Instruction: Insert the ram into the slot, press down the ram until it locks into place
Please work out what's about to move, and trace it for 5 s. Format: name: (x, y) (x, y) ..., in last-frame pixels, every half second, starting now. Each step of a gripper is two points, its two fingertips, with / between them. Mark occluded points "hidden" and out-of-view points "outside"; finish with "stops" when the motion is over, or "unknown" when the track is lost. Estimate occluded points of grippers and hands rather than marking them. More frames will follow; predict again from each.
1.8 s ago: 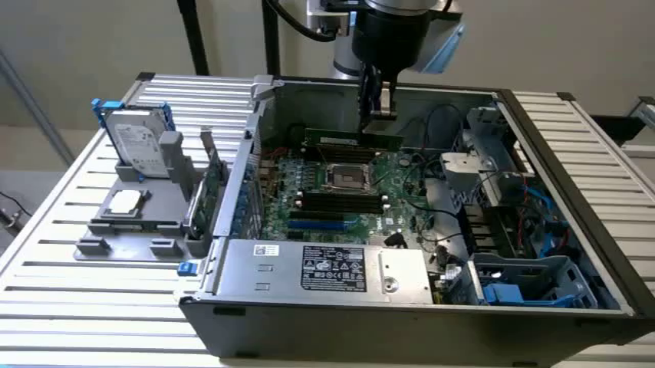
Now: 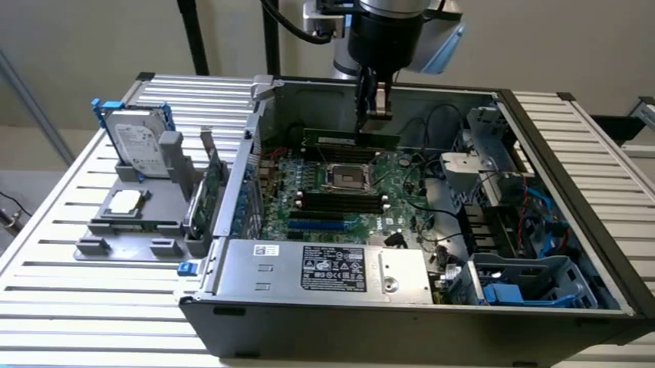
green RAM stick: (351, 140) (350, 143) (349, 147) (348, 150) (347, 154) (347, 159) (347, 163) (346, 167) (345, 171) (345, 175) (345, 180)
gripper: (364, 131)/(364, 133) (362, 132)/(362, 133) (361, 135)/(361, 137) (359, 140)/(360, 141) (358, 144)/(359, 145) (357, 149)/(357, 150) (356, 153)/(357, 154) (355, 157)/(356, 158) (354, 161)/(355, 162) (353, 165)/(354, 166) (353, 169)/(353, 170)

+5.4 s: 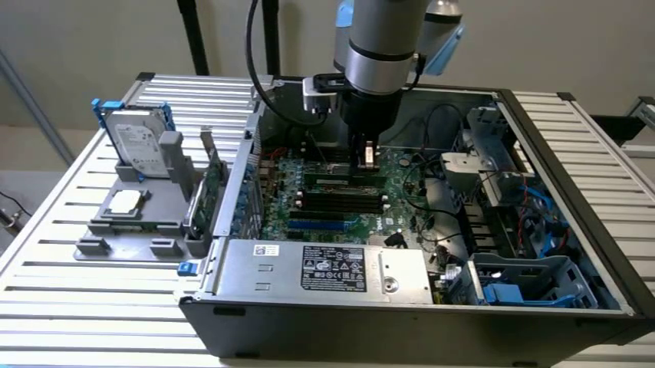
green RAM stick: (345, 183) (345, 186) (346, 188) (346, 191) (345, 194) (345, 196) stops
gripper: (353, 171)/(353, 172) (354, 173)/(354, 175) (354, 176)/(354, 177) (354, 178)/(354, 179) (354, 181)/(354, 182) (353, 184)/(353, 185) stops

